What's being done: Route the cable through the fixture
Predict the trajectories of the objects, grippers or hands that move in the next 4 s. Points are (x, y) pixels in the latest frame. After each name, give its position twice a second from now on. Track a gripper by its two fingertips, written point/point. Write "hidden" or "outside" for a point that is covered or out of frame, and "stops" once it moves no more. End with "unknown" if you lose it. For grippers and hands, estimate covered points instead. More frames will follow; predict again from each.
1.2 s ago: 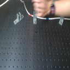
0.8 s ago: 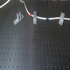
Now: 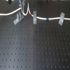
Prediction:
robot gripper: (22, 12)/(23, 12) (21, 12)/(22, 12) (19, 11)/(21, 11) (19, 12)/(20, 11) (19, 12)/(20, 12) (18, 12)/(19, 11) (17, 11)/(19, 11) (17, 11)/(18, 11) (16, 11)/(17, 11)

